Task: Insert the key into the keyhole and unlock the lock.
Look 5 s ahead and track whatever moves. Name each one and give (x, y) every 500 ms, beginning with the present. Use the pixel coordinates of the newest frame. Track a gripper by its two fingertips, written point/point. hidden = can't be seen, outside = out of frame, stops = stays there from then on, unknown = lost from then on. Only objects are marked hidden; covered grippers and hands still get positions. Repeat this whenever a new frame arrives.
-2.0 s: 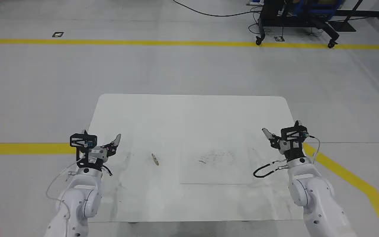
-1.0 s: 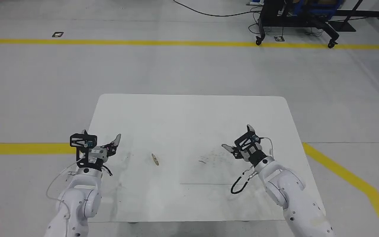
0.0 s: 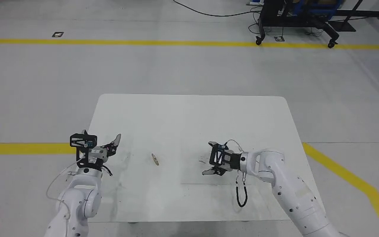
small silver key: (203, 162) hidden hidden hidden (198, 161) (198, 158) stops
robot's left gripper: (86, 132)/(124, 136) (86, 132)/(124, 136) (86, 132)/(124, 136) (86, 132)/(124, 136) (86, 132)/(124, 136) (86, 132)/(124, 136) (91, 131)/(128, 136) (149, 127)/(160, 132) (154, 130)/(163, 136) (173, 124)/(153, 122) (177, 127)/(162, 126)
robot's right gripper: (203, 176)/(211, 142) (199, 170)/(201, 154) (200, 162)/(200, 162) (200, 162)/(200, 162) (197, 160)/(197, 160) (197, 158)/(197, 158) (197, 158)/(197, 158) (197, 158)/(197, 158) (197, 158)/(197, 158) (197, 158)/(197, 158) (198, 152)/(198, 152)

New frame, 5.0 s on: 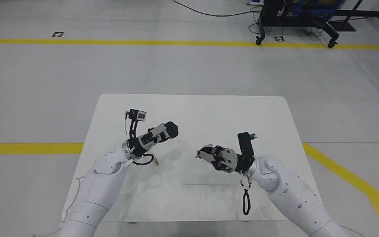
small silver key: (197, 156) (198, 147) (197, 144) (196, 143) (195, 143) (194, 144) (192, 141) (189, 134) (195, 153) (200, 165) (202, 166)
robot's left gripper: (177, 127)/(162, 126) (190, 141)/(180, 149) (195, 147)/(192, 151) (195, 148)/(195, 148) (194, 145)/(194, 146) (195, 145)/(194, 147) (191, 140)/(191, 140) (186, 135)/(186, 135) (195, 159)/(196, 159) (200, 167)/(200, 167) (201, 167)/(201, 167)
robot's right gripper: (198, 152)/(198, 152) (198, 141)/(198, 141) (197, 140)/(197, 140) (196, 141)/(196, 140) (196, 141)/(196, 141) (195, 143)/(195, 142) (195, 144)/(195, 140) (201, 151)/(199, 138) (211, 159)/(210, 143) (204, 169)/(205, 160) (202, 167)/(202, 164)

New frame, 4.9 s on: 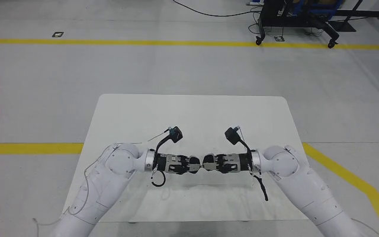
small silver key: (202, 166) (203, 166) (221, 145) stops
brass padlock: hidden hidden hidden (155, 159) (155, 159) (155, 159) (155, 159) (155, 160) (157, 161) (164, 158) (171, 155)
robot's left gripper: (201, 167)/(201, 167) (201, 163)/(202, 166) (194, 156)/(201, 175) (177, 137)/(193, 162) (133, 150)/(156, 178) (135, 162)/(167, 165) (143, 158)/(168, 157) (150, 159)/(161, 159) (155, 159)/(155, 159) (153, 159)/(154, 159) (152, 157)/(153, 157)
robot's right gripper: (202, 167)/(202, 163) (202, 167)/(202, 167) (223, 146)/(223, 146) stops

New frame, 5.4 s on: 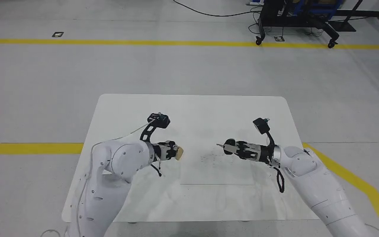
small silver key: (221, 145) (218, 138) (214, 131) (207, 125) (191, 129) (190, 131) (194, 130) (197, 131) (203, 134) (204, 134) (203, 130)
brass padlock: (177, 152) (178, 145) (180, 139) (185, 141) (186, 142) (179, 142) (180, 137) (186, 129) (192, 125) (192, 121) (192, 119)
robot's left gripper: (177, 149)/(178, 149) (190, 148)/(191, 148) (177, 135)/(176, 135) (183, 140)/(183, 140) (185, 139)/(185, 139) (182, 135)/(182, 135) (184, 130)/(184, 130) (189, 124)/(189, 124) (195, 119)/(196, 119) (194, 115)/(194, 115) (195, 115)/(195, 115)
robot's right gripper: (223, 146)/(223, 146) (222, 146)/(222, 146) (217, 134)/(217, 134) (209, 122)/(209, 122) (192, 127)/(192, 127) (193, 132)/(193, 132) (197, 131)/(197, 131) (197, 128)/(197, 128) (206, 135)/(206, 135) (206, 137)/(206, 137) (202, 130)/(202, 130)

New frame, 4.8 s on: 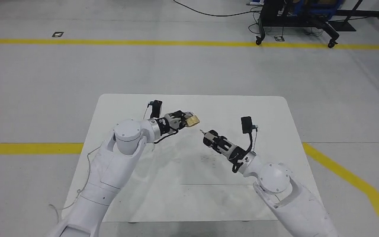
small silver key: (203, 133) (202, 127) stops
robot's left gripper: (193, 114)/(193, 114) (195, 115)/(195, 115) (193, 113)/(193, 113) (195, 115)/(195, 115) (196, 117)/(196, 116) (199, 120)/(199, 120) (197, 118)/(197, 118) (197, 117)/(197, 117) (197, 118)/(197, 118) (199, 119)/(199, 119) (200, 119)/(200, 119)
robot's right gripper: (204, 133)/(204, 133) (202, 127)/(202, 127) (200, 130)/(200, 130) (200, 129)/(200, 129) (200, 129)/(200, 129) (202, 127)/(202, 127) (202, 121)/(206, 135) (204, 121)/(208, 139) (228, 119)/(217, 131) (206, 125)/(206, 125) (200, 123)/(200, 123)

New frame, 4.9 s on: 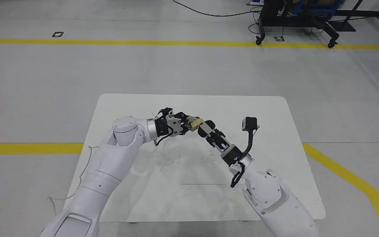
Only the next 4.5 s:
brass padlock: (195, 122) (195, 122) (195, 115) (194, 116) (195, 116) (195, 116) (197, 116) (197, 115) (197, 115) (201, 121)
robot's left gripper: (200, 119)/(200, 119) (201, 119)/(201, 119) (198, 110)/(198, 110) (198, 110)/(198, 109) (199, 111)/(199, 110) (199, 111)/(199, 111) (199, 111)/(199, 111) (199, 111)/(199, 111) (198, 109)/(198, 109) (200, 113)/(200, 112)
robot's right gripper: (200, 123)/(201, 123) (202, 119)/(202, 119) (201, 125)/(200, 127) (201, 123)/(195, 133) (198, 122)/(195, 126) (197, 122)/(197, 122) (201, 121)/(200, 121) (203, 118)/(203, 118) (215, 108)/(196, 136) (244, 115)/(224, 138)

